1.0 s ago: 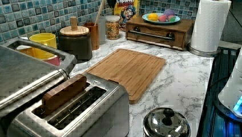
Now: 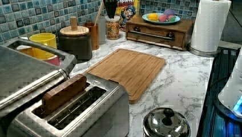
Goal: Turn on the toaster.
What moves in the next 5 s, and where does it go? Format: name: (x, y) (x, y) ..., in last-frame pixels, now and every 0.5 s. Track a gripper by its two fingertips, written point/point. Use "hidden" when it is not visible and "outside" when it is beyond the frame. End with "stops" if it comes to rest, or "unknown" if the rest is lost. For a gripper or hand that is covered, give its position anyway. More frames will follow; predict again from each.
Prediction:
brown toy bread slice: (65, 95) (65, 95) (65, 95) (65, 95) (65, 95) (65, 95) (65, 95) (65, 95) (65, 95) (65, 99) (65, 103)
black robot gripper: (111, 18)/(113, 17) (111, 29)/(113, 28) (108, 38)/(110, 37) (109, 47)/(111, 47) (110, 58)/(113, 57) (113, 69)/(116, 68) (117, 78)/(119, 77) (114, 79)/(117, 78) (113, 84)/(115, 83) (112, 89)/(114, 88) (112, 94)/(114, 93)

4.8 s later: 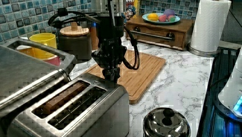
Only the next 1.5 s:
black robot gripper: (112, 92)/(115, 91) (111, 97)/(114, 96) stops

